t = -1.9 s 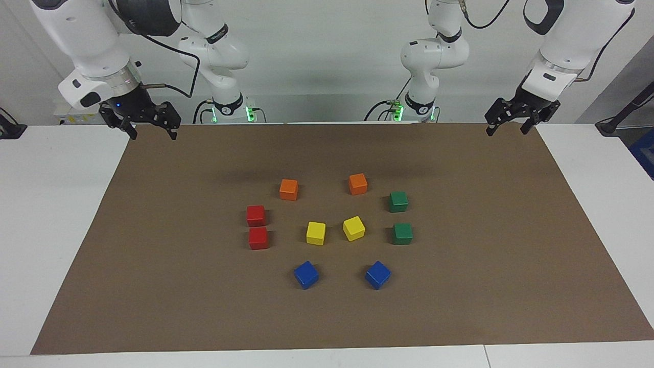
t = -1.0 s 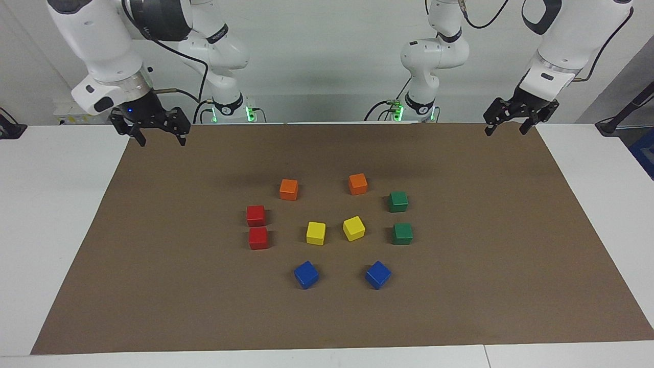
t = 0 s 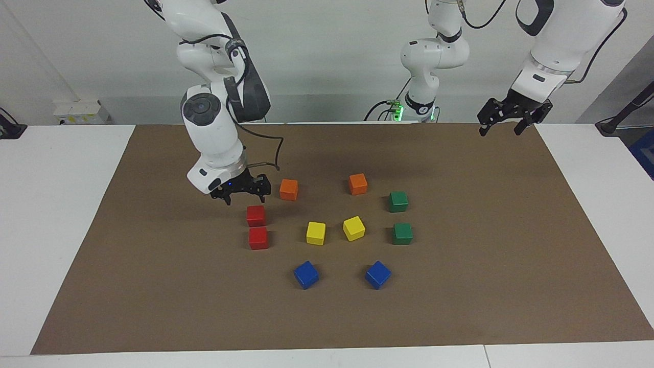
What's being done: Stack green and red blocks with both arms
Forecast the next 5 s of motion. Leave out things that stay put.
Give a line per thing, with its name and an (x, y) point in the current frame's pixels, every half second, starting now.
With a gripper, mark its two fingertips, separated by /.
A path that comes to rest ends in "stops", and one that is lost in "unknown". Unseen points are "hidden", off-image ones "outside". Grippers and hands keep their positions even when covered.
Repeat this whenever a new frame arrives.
red cube: (255, 216) (255, 216) (255, 216) (254, 216) (229, 216) (203, 221) (181, 233) stops
green cube: (398, 201) (398, 201) (398, 201) (398, 201) (398, 201) (398, 201) (398, 201) (398, 201) (397, 202) (399, 203) (445, 193)
robot's left gripper: (480, 133)/(512, 132) (450, 143)/(483, 145) (412, 167)/(441, 171) (397, 182)/(425, 182) (396, 189)/(423, 188) (391, 197)/(418, 194) (382, 203)/(407, 200) (381, 206)/(406, 203) (387, 208)/(402, 206) (392, 209)/(407, 207) (450, 191)/(466, 190)
robot's right gripper: (231, 205)/(262, 203) (234, 206)/(263, 205) (242, 210)/(270, 210) (243, 216)/(263, 216) (224, 211)/(241, 212) (171, 223)/(189, 223) (170, 234)/(188, 232) (173, 235)/(190, 233) (172, 235)/(195, 232) (165, 224)/(196, 221) (218, 215)/(250, 215)

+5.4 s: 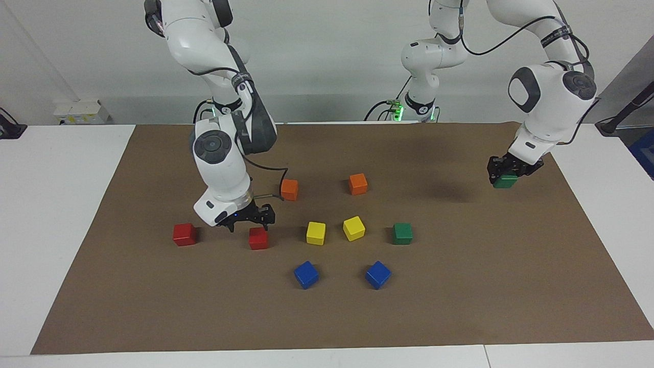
red cube: (259, 238) (259, 238) (259, 238) (258, 238) (243, 231) (176, 204) (163, 213) (170, 223) (178, 227) stops
green cube: (504, 178) (497, 185) (490, 192) stops
robot's left gripper: (493, 181)/(509, 181) (485, 191)/(500, 190) (480, 196)/(495, 195) (479, 199)/(494, 198) (478, 198)/(496, 199) (489, 196)/(517, 198) (448, 206)/(479, 207) (403, 223)/(432, 227) (394, 232)/(423, 236) (391, 235)/(419, 239) (392, 237)/(412, 239)
robot's right gripper: (233, 229)/(264, 228) (237, 237)/(268, 236) (240, 243)/(270, 241) (245, 242)/(268, 241) (228, 227)/(247, 227) (157, 202)/(177, 200) (155, 215)/(174, 214) (162, 225)/(180, 224) (169, 228)/(187, 227) stops

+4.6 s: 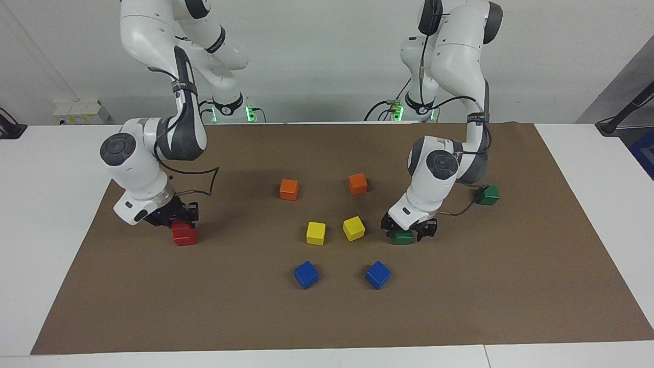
green cube: (403, 233) (405, 232) (429, 219) (474, 193) (495, 182) stops
robot's left gripper: (389, 235)/(417, 239) (394, 237)/(411, 239) (408, 229)/(426, 230) (468, 191)/(485, 192) (488, 185)/(504, 186) (487, 186)/(503, 187) (485, 188)/(500, 189) stops
robot's right gripper: (174, 228)/(191, 226) (172, 228)/(189, 226) (171, 228)/(188, 226) (170, 228)/(188, 226) (169, 228)/(187, 226) (169, 229)/(187, 226) (167, 230)/(185, 227) (168, 230)/(185, 227) (168, 230)/(186, 228) (169, 230)/(187, 228) (161, 230)/(192, 226)

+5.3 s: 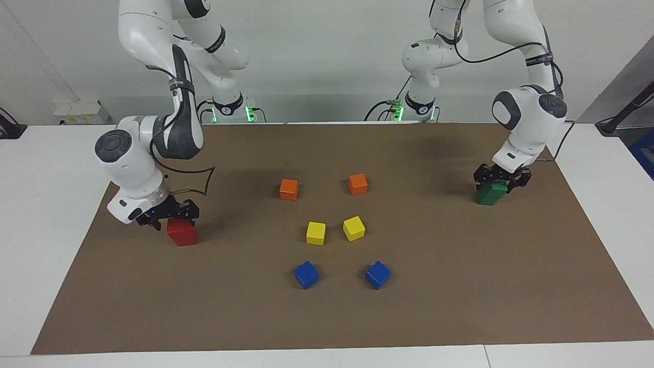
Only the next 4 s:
robot's left gripper: (479, 189)/(506, 191) (493, 187)/(522, 191) (509, 177)/(539, 176) (506, 153)/(537, 152) (505, 136)/(537, 134) (495, 142)/(527, 140) stops
robot's right gripper: (160, 228)/(191, 224) (147, 190)/(182, 187) (144, 142)/(182, 138) stops

